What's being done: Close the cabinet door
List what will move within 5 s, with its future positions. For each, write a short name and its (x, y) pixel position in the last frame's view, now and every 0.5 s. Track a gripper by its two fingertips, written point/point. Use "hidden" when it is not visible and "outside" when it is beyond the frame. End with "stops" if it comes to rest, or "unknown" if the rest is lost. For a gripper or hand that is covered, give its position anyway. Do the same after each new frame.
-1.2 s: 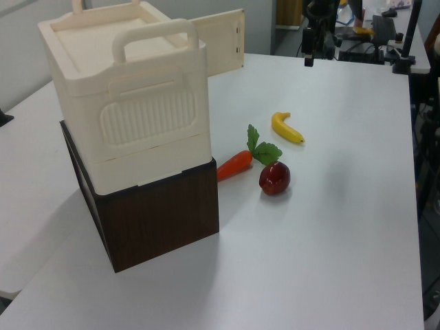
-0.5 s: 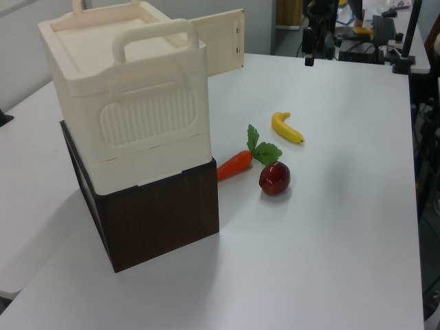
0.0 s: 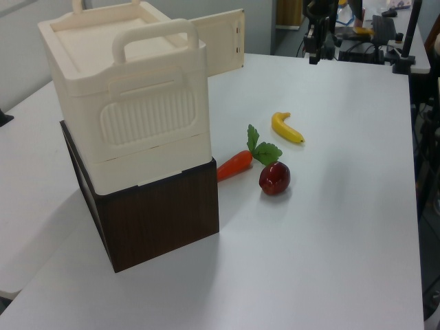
cream plastic cabinet door: (199, 48) (199, 48) (199, 48) (199, 48) (199, 48) (201, 49) (205, 52) (204, 62) hidden hidden hidden
gripper: (315, 61)/(313, 64) (303, 55)/(303, 55) (270, 4)/(270, 4) outside (217, 2)/(217, 2) (213, 13)/(213, 13) (218, 17)/(218, 17) (221, 30)/(221, 30) (217, 42)/(216, 42) (215, 44)/(214, 44) (222, 58)/(222, 58)

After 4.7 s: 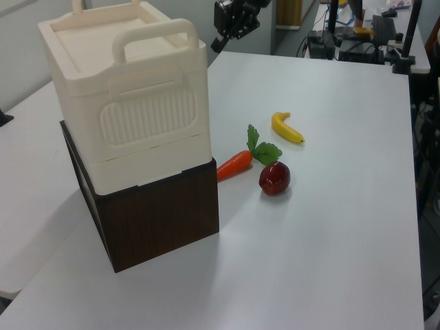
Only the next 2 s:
gripper: (214, 49)/(214, 49) (248, 63)/(247, 64) (299, 60)/(299, 60) (310, 55)/(310, 56) (314, 48)/(307, 58)

